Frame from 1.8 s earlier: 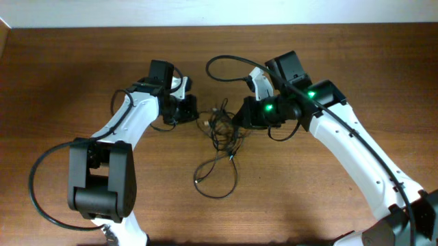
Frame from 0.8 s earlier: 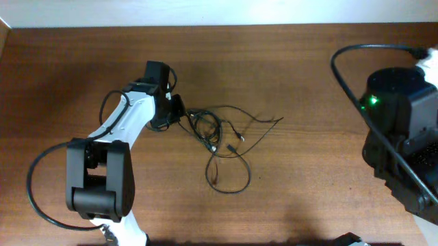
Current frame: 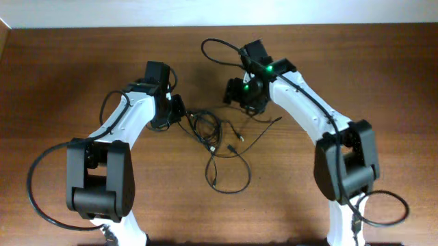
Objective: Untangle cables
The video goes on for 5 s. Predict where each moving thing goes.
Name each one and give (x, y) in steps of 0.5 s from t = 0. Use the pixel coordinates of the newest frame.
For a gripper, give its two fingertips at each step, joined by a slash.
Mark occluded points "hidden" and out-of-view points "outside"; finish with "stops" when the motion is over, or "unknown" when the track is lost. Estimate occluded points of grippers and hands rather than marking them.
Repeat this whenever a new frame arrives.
long thin black USB cable: (231, 133) (229, 133) (228, 127) (228, 115) (238, 123) (247, 131) (250, 134) stops
second thin black cable: (207, 128) (207, 128) (207, 127) (206, 126) (206, 126) (206, 126) (206, 126) (206, 126) (210, 125) (215, 126) (217, 127)
robot's left gripper: (177, 118)/(178, 117) (176, 118)/(178, 117) (177, 117)/(179, 116) (177, 116)/(179, 116) (177, 117)/(179, 116) (177, 117)/(179, 116) (177, 117)/(179, 116) (177, 117)/(180, 116) (170, 119)/(195, 109) (204, 112)/(220, 111) (204, 140)/(225, 135)
robot's right gripper: (224, 100)/(245, 106) (211, 103)/(222, 111) (219, 97)/(219, 97) (243, 57)/(243, 57) (377, 104)/(378, 104) (308, 113)/(322, 122) (276, 125)/(289, 131) (274, 127)/(279, 130) (283, 117)/(283, 117) stops

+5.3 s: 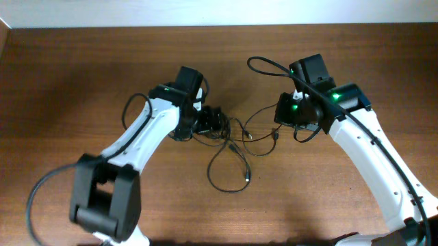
thick black cable: (223, 151) (224, 150) (217, 145) (213, 143) (216, 143) (216, 144) (216, 146) (217, 149) (218, 152) (222, 157) (227, 159)
long thin black USB cable: (252, 134) (253, 134) (266, 118) (308, 103) (329, 112) (306, 123) (282, 134) (274, 143) (269, 151) (268, 156) (271, 159)
second thin black cable: (217, 127) (223, 126) (199, 113) (184, 114) (187, 118) (188, 122) (188, 126) (187, 130) (185, 134) (193, 140) (204, 141)
robot's left gripper: (193, 135)/(223, 128) (216, 143)/(224, 138) (166, 116)/(166, 116) (153, 121)/(153, 121) (151, 127)/(153, 124) (157, 123)/(179, 109) (164, 137)/(182, 129) (165, 137)/(182, 129) (168, 135)/(179, 130) (162, 127)/(183, 124) (189, 138)/(209, 149)
robot's right gripper: (283, 116)/(283, 116) (283, 116)/(283, 117) (290, 113)/(290, 113) (382, 89)/(382, 89) outside (266, 120)/(285, 114) (218, 153)/(232, 141) (223, 151)/(231, 144) (224, 149)/(224, 149) (226, 145)/(226, 145) (231, 137)/(232, 137)

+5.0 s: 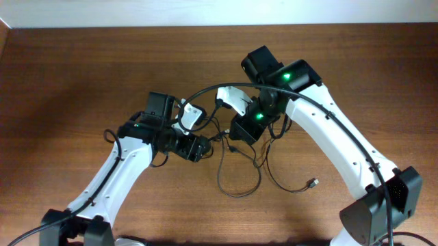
thick black cable: (227, 159) (222, 152) (212, 144) (208, 140) (208, 140) (209, 139) (209, 139) (209, 139) (209, 139) (209, 139) (213, 139)
long thin black USB cable: (271, 159) (270, 158) (265, 151) (279, 139) (306, 124) (333, 109) (344, 123) (348, 131) (350, 135) stops
second thin black cable: (204, 141) (196, 142) (180, 133) (172, 130) (170, 130) (167, 130) (166, 130) (166, 130) (166, 130) (166, 130) (177, 119)
robot's left gripper: (189, 138)/(209, 149) (199, 135)/(204, 137) (166, 121)/(175, 119) (151, 128)/(166, 122) (144, 134)/(161, 124) (145, 134)/(162, 124) (146, 134)/(163, 124) (145, 135)/(165, 123) (142, 136)/(168, 121) (144, 134)/(166, 121) (169, 108)/(169, 108)
robot's right gripper: (231, 137)/(232, 137) (231, 138)/(231, 138) (245, 140)/(245, 140) (279, 127)/(279, 127) (262, 104)/(262, 104) (364, 59)/(364, 59) (382, 98)/(382, 98) (357, 104)/(391, 117) (357, 105)/(390, 117) (357, 105)/(390, 117) (337, 88)/(360, 105)

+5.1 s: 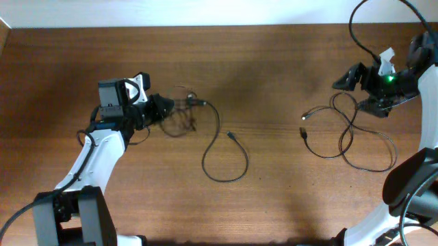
second thin black cable: (179, 116) (183, 128) (183, 131) (182, 131) (181, 131) (180, 131) (180, 131) (185, 130) (189, 129) (192, 129) (193, 129)
robot's left gripper: (171, 104)/(173, 103) (163, 110)/(174, 105) (152, 117)/(166, 107) (152, 116)/(165, 108) (152, 117)/(165, 108) (152, 117)/(166, 107) (152, 117)/(166, 107) (159, 112)/(159, 112) (153, 119)/(167, 111) (173, 136)/(193, 134) (166, 128)/(185, 126)
robot's right gripper: (332, 87)/(354, 106) (252, 96)/(275, 101) (200, 135)/(225, 129) (213, 133)/(213, 133) (183, 148)/(201, 139) (194, 146)/(194, 146) (194, 145)/(194, 145) (193, 144)/(193, 144) (220, 116)/(227, 115) (229, 121)/(249, 122) (225, 144)/(241, 146)

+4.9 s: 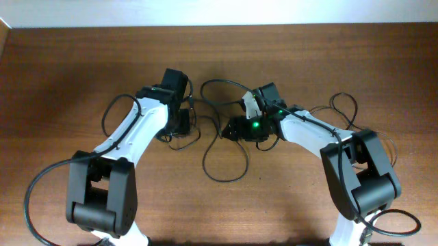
thick black cable: (214, 139) (214, 139) (210, 139) (206, 140) (195, 149) (185, 157) (177, 164) stops
second thin black cable: (192, 129) (194, 128) (191, 116) (187, 107) (180, 108) (173, 110) (170, 115) (183, 136) (189, 147) (191, 151) (190, 151)
robot's left gripper: (166, 131)/(183, 130) (167, 128)/(187, 126) (175, 130)/(183, 129) (140, 50)/(140, 50) (63, 11)/(63, 11) outside (166, 59)/(166, 59) (181, 104)/(181, 104) (162, 125)/(193, 122) (173, 127)/(205, 123) (174, 114)/(207, 105)
robot's right gripper: (223, 136)/(239, 137) (238, 154)/(245, 155) (242, 156)/(243, 156) stops

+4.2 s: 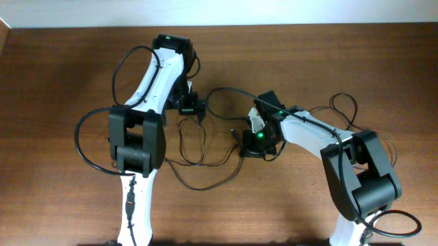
thick black cable: (178, 164) (178, 164) (178, 164) (178, 164) (178, 164) (178, 164) (178, 164) (185, 164) (194, 149) (197, 141) (196, 142)
second thin black cable: (191, 150) (190, 151) (190, 151) (190, 152) (190, 152) (190, 152) (191, 152) (189, 128) (180, 70) (182, 58) (192, 96)
robot's left gripper: (169, 126)/(200, 125) (176, 122)/(207, 115) (161, 116)/(194, 104) (178, 158)/(204, 139) (178, 162)/(187, 153) (170, 151)/(185, 134) (181, 171)/(190, 160) (188, 161)/(188, 161) (148, 31)/(148, 31) (176, 76)/(176, 76) (173, 96)/(173, 96)
robot's right gripper: (242, 155)/(242, 155) (242, 156)/(242, 156) (242, 156)/(242, 156) (242, 155)/(242, 155) (242, 155)/(242, 155) (242, 155)/(242, 155) (242, 155)/(242, 155) (242, 155)/(242, 155) (242, 155)/(242, 155) (229, 161)/(233, 160) (249, 135)/(257, 140)

